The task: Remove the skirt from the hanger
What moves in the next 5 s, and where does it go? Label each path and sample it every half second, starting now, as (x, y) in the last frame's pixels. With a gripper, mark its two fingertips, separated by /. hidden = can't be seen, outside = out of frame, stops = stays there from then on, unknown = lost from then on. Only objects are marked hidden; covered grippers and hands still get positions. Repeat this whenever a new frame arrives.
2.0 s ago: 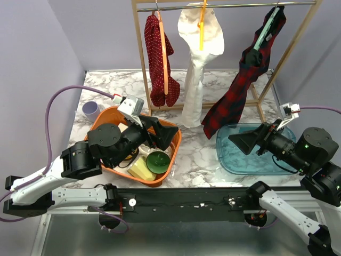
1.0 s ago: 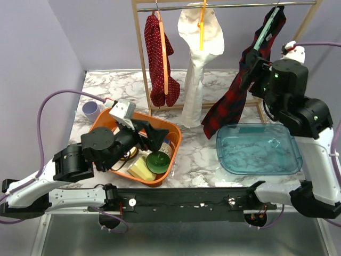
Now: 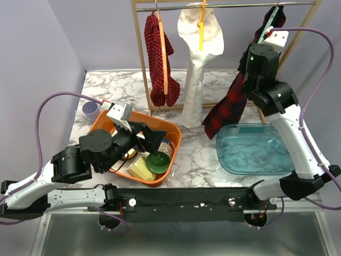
red plaid skirt: (244, 80) (247, 79) (250, 90) (247, 91) (252, 92) (256, 95) (252, 96) (247, 92) (248, 83) (248, 79) (247, 75)
mint green hanger: (265, 32) (272, 34) (272, 38) (268, 39) (268, 41) (271, 42) (269, 42) (266, 39) (267, 32) (267, 30) (267, 29)
robot's left gripper: (148, 124)/(167, 131) (146, 123)/(166, 130) (145, 124)/(164, 130) (145, 124)/(164, 130) (145, 122)/(165, 128) (149, 116)/(170, 125) (150, 119)/(170, 129) (151, 120)/(171, 130) (153, 122)/(172, 132) (148, 125)/(166, 134) (150, 125)/(169, 135)
robot's right gripper: (249, 57)/(262, 62) (266, 55)/(266, 56) (273, 53)/(273, 53) (274, 46)/(275, 46) (290, 33)/(290, 33) (298, 43)/(298, 43) (295, 29)/(295, 29) (278, 64)/(293, 67) (263, 50)/(286, 58) (257, 45)/(275, 50) (267, 40)/(269, 40)

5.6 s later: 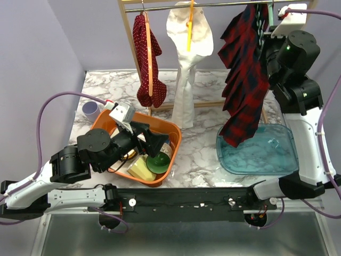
red plaid skirt: (246, 70) (248, 77) (256, 75) (249, 75) (251, 78) (257, 110) (260, 152) (239, 177) (226, 192) (220, 191) (203, 183)
mint green hanger: (266, 28) (271, 33) (273, 30) (269, 35) (270, 38) (278, 69) (278, 115) (247, 149) (230, 163) (222, 161) (201, 156)
white skirt: (188, 59) (196, 62) (207, 60) (195, 61) (203, 61) (202, 64) (200, 64) (196, 63) (194, 62) stops
yellow hanger: (190, 26) (199, 29) (206, 27) (199, 28) (203, 28) (205, 28) (204, 28) (200, 28) stops
robot's left gripper: (151, 125)/(170, 135) (150, 125)/(169, 135) (150, 125)/(169, 135) (152, 124)/(171, 135) (150, 123)/(170, 134) (149, 118)/(169, 129) (162, 107)/(180, 126) (172, 99)/(190, 122) (186, 117)/(193, 149) (218, 138)/(221, 162) (209, 132)/(212, 146)
robot's right gripper: (269, 36)/(272, 36) (275, 44)/(278, 44) (274, 38)/(277, 38) (273, 48)/(276, 48) (273, 49)/(276, 49) (287, 82)/(289, 82) (295, 137)/(297, 136) (276, 173)/(277, 171) (258, 177)/(258, 175) (248, 166)/(248, 164) (249, 158)/(247, 144)

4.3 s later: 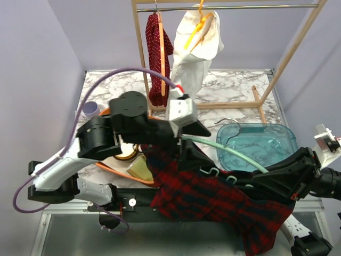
red plaid skirt: (222, 195) (217, 187) (186, 178) (163, 172) (163, 172) (163, 172) (164, 171) (167, 169) (169, 169) (169, 173) (167, 177)
mint green hanger: (226, 163) (218, 159) (182, 152) (153, 146) (153, 146) (153, 146) (155, 146) (157, 144) (159, 146) (161, 152) (163, 157)
robot's left gripper: (212, 135)/(215, 163) (218, 139)/(218, 155) (184, 120)/(190, 131) (160, 102)/(160, 102) (141, 125)/(153, 135) (133, 125)/(151, 138) (143, 127)/(162, 140) (138, 118)/(158, 129) (145, 118)/(165, 132) (171, 133)/(178, 140) (177, 141)/(178, 142)
robot's right gripper: (253, 172)/(253, 170) (248, 165)/(247, 162) (253, 141)/(257, 120) (231, 137)/(241, 124) (207, 131)/(216, 122) (187, 135)/(196, 129) (186, 142)/(187, 141) (196, 137)/(197, 136) (209, 138)/(209, 137) (213, 140)/(213, 139) (212, 146)/(215, 133)

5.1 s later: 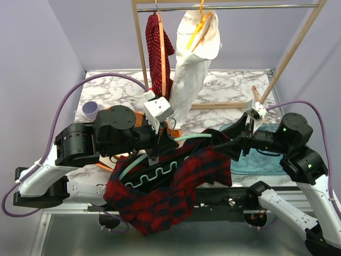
red plaid skirt: (165, 178) (161, 175) (159, 167) (149, 164) (150, 167) (153, 164) (160, 157) (158, 166) (233, 129) (255, 101) (284, 105)
mint green hanger: (163, 157) (158, 147) (151, 140) (137, 133) (139, 135) (142, 133) (149, 119) (143, 96) (150, 75) (126, 78) (124, 84)
robot's left gripper: (177, 141)/(178, 142) (169, 134)/(171, 136) (159, 127)/(160, 128) (140, 118)/(142, 119) (149, 120)/(151, 122) (151, 121)/(152, 122) (149, 113)/(150, 114) (129, 95)/(130, 96) (128, 54)/(129, 55) (106, 72)/(106, 73) (103, 81)/(104, 82)
robot's right gripper: (213, 147)/(216, 134) (211, 140)/(213, 136) (209, 126)/(210, 125) (208, 131)/(208, 131) (208, 140)/(215, 124) (203, 120)/(204, 119) (209, 115)/(209, 115) (212, 119)/(212, 119) (257, 81)/(257, 81) (313, 42)/(313, 42) (336, 41)/(336, 41)

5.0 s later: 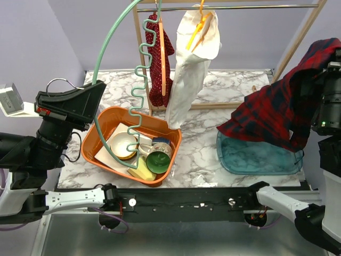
red plaid skirt: (285, 105) (259, 138) (251, 142) (249, 144) stops
mint green hanger: (124, 84) (120, 90) (127, 100) (137, 107) (143, 111) (168, 127) (165, 158) (167, 163) (178, 157) (194, 145) (218, 133)
robot's left gripper: (103, 81)/(104, 82) (101, 88)/(102, 88) (111, 95)/(112, 95) (128, 98)/(130, 99) (135, 100)/(136, 101) (164, 118)/(165, 120) (166, 148)/(166, 150) (177, 155)/(177, 157) (196, 148)/(197, 150) (188, 125)/(198, 151) (163, 106)/(180, 130)
robot's right gripper: (336, 41)/(336, 41) (283, 105)/(283, 105) (259, 128)/(259, 128) (267, 143)/(275, 153) (284, 119)/(294, 131) (251, 136)/(264, 146) (238, 121)/(248, 103) (234, 151)/(233, 127) (224, 153)/(224, 139) (227, 142)/(228, 140) (250, 137)/(251, 136)

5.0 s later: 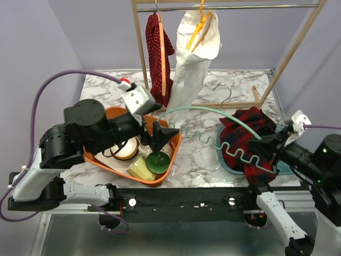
mint green hanger: (218, 133) (268, 117) (273, 73) (275, 48) (272, 42) (272, 43) (272, 46) (274, 45) (274, 46) (270, 47) (274, 48)
white skirt: (193, 64) (193, 64) (193, 64) (193, 64) (193, 64) (193, 64) (193, 64) (197, 62) (200, 61) (196, 64) (194, 64)
yellow hanger: (199, 30) (199, 30) (199, 30) (199, 30) (199, 30) (199, 30) (200, 30) (206, 29) (212, 28) (208, 30) (208, 29)
robot's left gripper: (163, 106)/(180, 130) (148, 104)/(166, 125) (150, 107)/(170, 124) (154, 95)/(176, 111) (163, 86)/(188, 103) (178, 69)/(204, 82) (178, 55)/(200, 65) (193, 60)/(200, 64) (198, 60)/(199, 60) (194, 56)/(194, 56) (194, 55)/(195, 55)
robot's right gripper: (250, 137)/(251, 136) (294, 133)/(296, 133) (295, 86)/(298, 87) (296, 59)/(298, 59) (285, 53)/(287, 53) (280, 55)/(308, 57) (289, 82)/(319, 85) (276, 87)/(302, 86) (275, 91)/(300, 88) (272, 94)/(296, 88) (269, 93)/(291, 87)

